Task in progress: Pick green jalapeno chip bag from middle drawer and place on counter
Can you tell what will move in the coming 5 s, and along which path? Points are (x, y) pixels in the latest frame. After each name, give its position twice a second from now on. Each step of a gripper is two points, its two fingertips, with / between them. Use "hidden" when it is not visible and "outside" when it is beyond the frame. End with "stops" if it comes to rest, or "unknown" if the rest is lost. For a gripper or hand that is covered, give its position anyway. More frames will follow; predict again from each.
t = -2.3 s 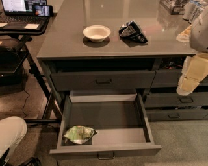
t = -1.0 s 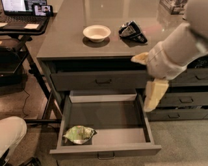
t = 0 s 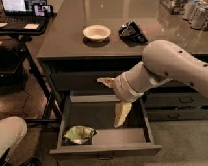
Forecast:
robot gripper: (98, 80)/(117, 126) (92, 85)/(110, 127) (83, 93)/(99, 131) (76, 100)/(93, 135) (69, 107)/(87, 139) (66, 111)/(83, 141) (66, 112)/(82, 142) (66, 113)/(83, 142) (67, 113)/(83, 143) (70, 114)/(84, 143) (72, 116)/(85, 143)

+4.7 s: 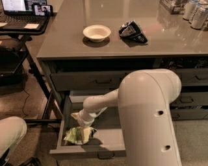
green jalapeno chip bag: (80, 135) (80, 136) (79, 135) (79, 133) (79, 130) (80, 126) (80, 122) (82, 118) (84, 117) (81, 114) (73, 105)
robot gripper: (71, 115)/(85, 143) (72, 116)/(85, 143) (74, 119)/(85, 143) (77, 123)/(84, 141) (78, 124)/(83, 137) (79, 123)/(82, 132) (80, 119)/(84, 128) (82, 115)/(86, 124) (84, 114)/(89, 123) (82, 111)/(87, 119) (74, 101)/(80, 108)

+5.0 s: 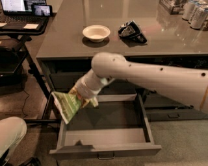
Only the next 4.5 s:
green jalapeno chip bag: (73, 105) (67, 87) (65, 77) (63, 69) (59, 59) (58, 49) (62, 39) (64, 33) (63, 30) (63, 32)
robot gripper: (74, 101)/(80, 108) (68, 83)/(75, 90) (66, 73)/(73, 79) (64, 65)/(71, 72) (60, 55)/(67, 62) (59, 45)/(65, 53) (62, 36)/(68, 45) (64, 31)/(69, 40) (63, 28)/(69, 38) (62, 28)/(68, 39)

